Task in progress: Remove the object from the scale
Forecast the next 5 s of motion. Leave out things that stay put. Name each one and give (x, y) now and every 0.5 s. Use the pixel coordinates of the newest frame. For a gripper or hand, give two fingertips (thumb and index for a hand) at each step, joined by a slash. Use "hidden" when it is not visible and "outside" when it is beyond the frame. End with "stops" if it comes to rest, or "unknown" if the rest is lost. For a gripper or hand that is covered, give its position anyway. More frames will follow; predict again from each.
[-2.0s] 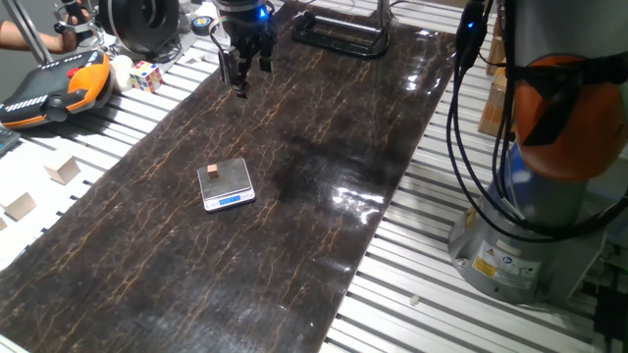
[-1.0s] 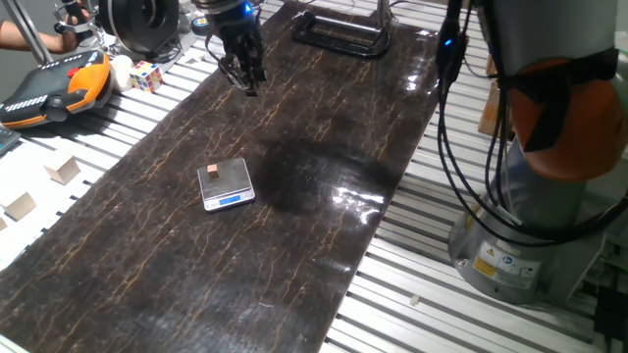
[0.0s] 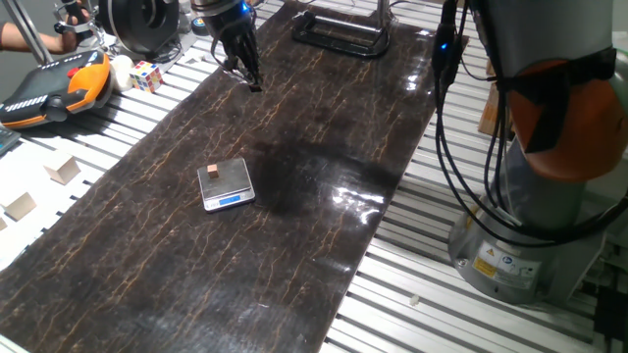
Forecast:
black robot gripper: (256, 90)/(258, 78) (255, 91)/(258, 78) (254, 91)/(259, 77) (250, 91)/(254, 76) (215, 115)/(225, 99) (194, 134)/(205, 114) (191, 146)/(201, 125) (195, 164)/(205, 140) (202, 173)/(211, 148) (205, 177)/(214, 154) (205, 177)/(214, 155)
human hand: (78, 22)/(86, 13) (76, 19)/(84, 11) (67, 2)/(75, 0) outside outside (45, 9)/(52, 2) (46, 13)/(54, 4) (48, 18)/(56, 8) (51, 22)/(59, 11) stops

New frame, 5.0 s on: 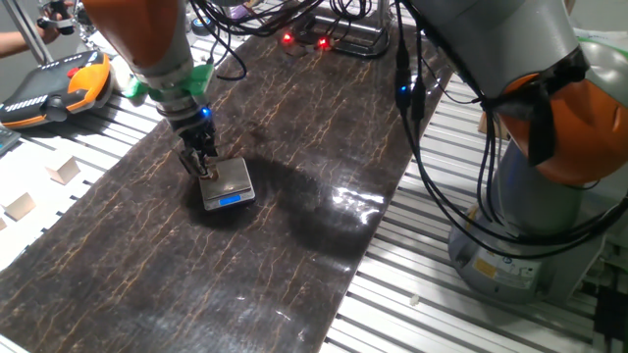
small copper cube: (212, 171) (212, 171) (212, 171) (212, 171) (212, 171) (214, 167) (220, 147) (240, 130) (249, 141) (256, 150) (256, 150)
black robot gripper: (205, 177)/(214, 155) (204, 178)/(213, 155) (203, 178)/(213, 156) (205, 181)/(214, 160) (210, 179)/(216, 164) (213, 172)/(217, 162) (219, 151)/(222, 141) (238, 134)/(242, 125) (239, 136)/(244, 125) (239, 137)/(245, 126) (235, 138)/(240, 127)
human hand: (55, 24)/(63, 14) (54, 24)/(61, 14) (43, 11)/(52, 3) (47, 14)/(55, 4) (49, 14)/(56, 5) (50, 12)/(57, 4) (57, 4)/(63, 1) (62, 3)/(69, 0) (61, 3)/(68, 0) (60, 3)/(67, 0) outside

